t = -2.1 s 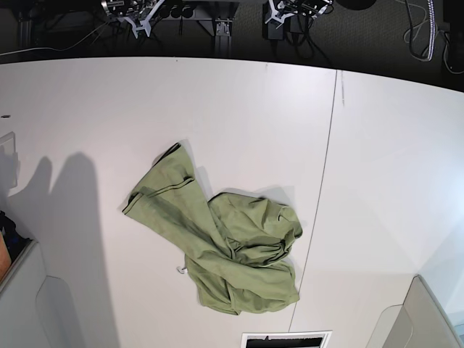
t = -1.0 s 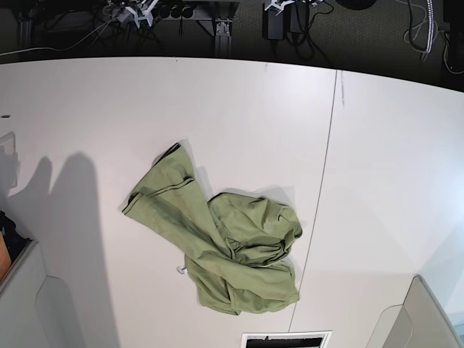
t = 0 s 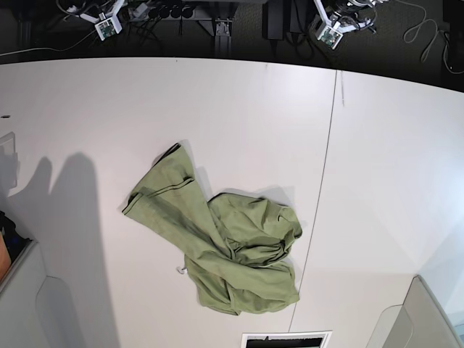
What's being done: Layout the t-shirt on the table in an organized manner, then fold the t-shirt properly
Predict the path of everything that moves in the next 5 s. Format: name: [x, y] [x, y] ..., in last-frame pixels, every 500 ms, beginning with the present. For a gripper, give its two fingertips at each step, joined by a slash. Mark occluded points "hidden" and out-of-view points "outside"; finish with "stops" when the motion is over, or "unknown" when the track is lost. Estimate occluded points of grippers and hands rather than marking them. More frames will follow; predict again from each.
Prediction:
green t-shirt: [220, 238] [220, 238] [220, 238] [220, 238] [222, 237] [226, 229] [220, 197] [191, 176] [166, 167] [153, 163] [158, 169]
robot's left gripper: [310, 31]/[299, 24] [346, 78]/[334, 69] [357, 156]/[337, 144] [318, 229]/[297, 214] [294, 248]/[273, 239] [322, 236]/[320, 235] [325, 202]/[324, 201] [290, 137]/[281, 110] [265, 134]/[255, 107] [239, 141]/[223, 114] [252, 131]/[251, 130]
robot's right gripper: [124, 23]/[123, 24] [103, 118]/[102, 118] [146, 181]/[122, 183] [178, 185]/[155, 185] [176, 181]/[153, 181] [148, 181]/[146, 181] [68, 175]/[67, 175] [26, 168]/[11, 159] [74, 176]/[60, 169] [48, 153]/[35, 144] [50, 147]/[47, 143]

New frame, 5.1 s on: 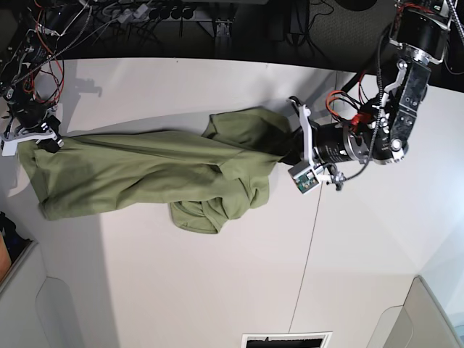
green t-shirt: [160, 170] [169, 153] [179, 136] [184, 127] [186, 125] [186, 126] [187, 129] [192, 136] [203, 150] [216, 174] [220, 175]
robot's left gripper: [266, 151]/[265, 150] [316, 208]/[316, 206] [272, 71]/[268, 38] [284, 146]/[272, 115] [268, 158]/[254, 131] [260, 151]/[253, 135] [258, 145]/[257, 142] [265, 186]/[264, 184] [277, 241]/[275, 239] [298, 262]/[282, 244] [324, 228]/[313, 217]
robot's right gripper: [52, 149]/[51, 148] [67, 165]/[66, 165] [73, 144]/[63, 136] [62, 167]/[48, 162] [60, 166]/[46, 160] [64, 165]/[51, 157] [60, 152]/[54, 148] [58, 164]/[58, 164] [34, 244]/[33, 244] [77, 268]/[57, 263] [102, 188]/[102, 188]

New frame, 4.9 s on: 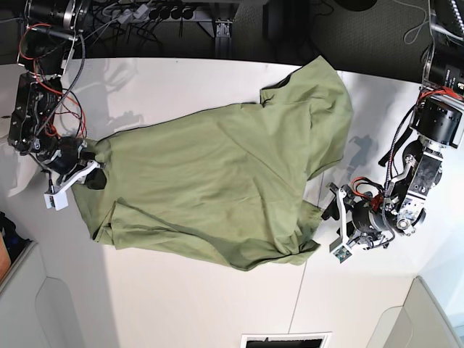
green t-shirt: [219, 175] [222, 175] [226, 175] [225, 168] [223, 162] [223, 162] [223, 163] [218, 167] [212, 174] [212, 174] [218, 175]
robot's left gripper: [331, 235]/[315, 218] [299, 225]/[299, 224] [333, 221]/[332, 220] [345, 251]/[345, 250] [338, 266]/[337, 266] [331, 190]/[328, 185] [332, 185]/[329, 180] [338, 183]/[334, 179] [344, 196]/[333, 182] [335, 232]/[320, 222] [325, 217]/[323, 216]
robot's right gripper: [100, 192]/[99, 192] [105, 186]/[105, 186] [90, 179]/[90, 179] [78, 172]/[78, 172] [79, 182]/[79, 182] [87, 226]/[70, 225] [106, 220]/[99, 220] [86, 278]/[83, 278] [102, 243]/[75, 242] [138, 189]/[110, 193] [156, 177]/[128, 180]

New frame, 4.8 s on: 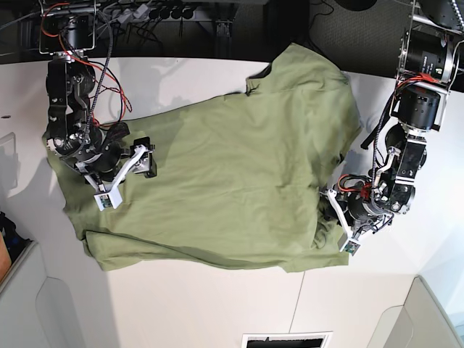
green t-shirt: [216, 176] [221, 173] [223, 168] [221, 161] [219, 159] [219, 157] [219, 152] [219, 148] [219, 147] [219, 154] [220, 154]
robot's left gripper: [334, 222]/[319, 214] [338, 219]/[336, 218] [365, 230]/[364, 228] [361, 265]/[353, 259] [367, 263]/[355, 256] [319, 262]/[307, 253] [302, 245]/[301, 244] [317, 207]/[317, 206] [324, 207]/[324, 206] [320, 138]/[319, 137] [318, 139]/[318, 138]
robot's right gripper: [152, 179]/[124, 183] [140, 167]/[139, 167] [120, 164]/[119, 164] [118, 165]/[117, 165] [112, 179]/[101, 180] [118, 154]/[118, 154] [125, 148]/[125, 148] [125, 149]/[124, 149] [119, 166]/[119, 166] [109, 206]/[109, 206] [117, 226]/[98, 227]

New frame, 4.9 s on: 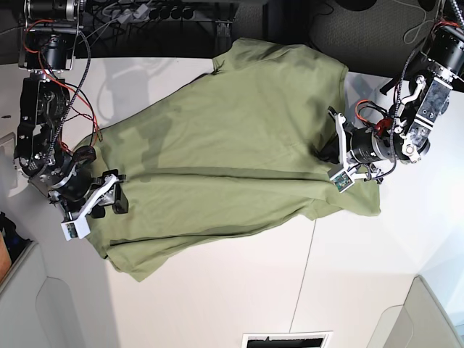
green t-shirt: [219, 154] [226, 157] [245, 173] [221, 165] [222, 163] [223, 161] [212, 159] [196, 148] [199, 151] [199, 149] [209, 148]
robot's left gripper: [317, 138]/[316, 137] [325, 151]/[324, 150] [332, 193]/[331, 193] [280, 205]/[280, 204] [319, 206]/[319, 206] [289, 197]/[288, 196] [224, 206]/[224, 205] [234, 220]/[233, 219] [221, 120]/[221, 120] [236, 100]/[235, 99] [268, 168]/[267, 167]
robot's right gripper: [122, 216]/[102, 218] [99, 212]/[99, 212] [134, 153]/[134, 153] [160, 166]/[160, 166] [138, 209]/[137, 209] [147, 174]/[147, 174] [172, 182]/[171, 182] [172, 233]/[172, 233] [226, 253]/[226, 253] [219, 226]/[219, 226] [180, 224]/[180, 224]

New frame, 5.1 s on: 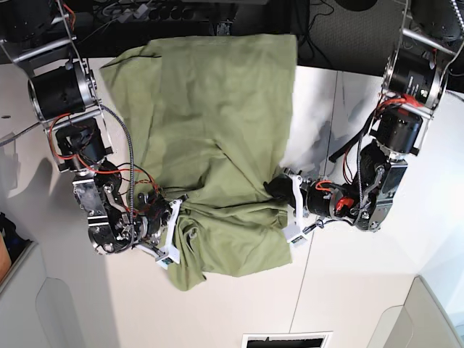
green t-shirt: [212, 148] [244, 146] [245, 148] [242, 149] [237, 163] [247, 192] [244, 187] [243, 186] [243, 180] [241, 183] [238, 187]
robot's left gripper: [274, 183]/[273, 183] [264, 212]/[264, 211] [275, 238]/[270, 233] [294, 118]/[291, 111] [310, 141]/[306, 135] [345, 204]/[340, 200] [353, 212]/[347, 207] [343, 141]/[339, 136] [334, 121]/[330, 115] [343, 138]/[339, 132] [347, 141]/[343, 135]
robot's right gripper: [176, 220]/[175, 220] [199, 188]/[199, 188] [185, 206]/[185, 206] [171, 234]/[171, 234] [148, 215]/[148, 215] [128, 183]/[128, 183] [92, 185]/[92, 185] [86, 162]/[86, 162] [82, 135]/[82, 135] [74, 103]/[65, 103] [89, 132]/[89, 132]

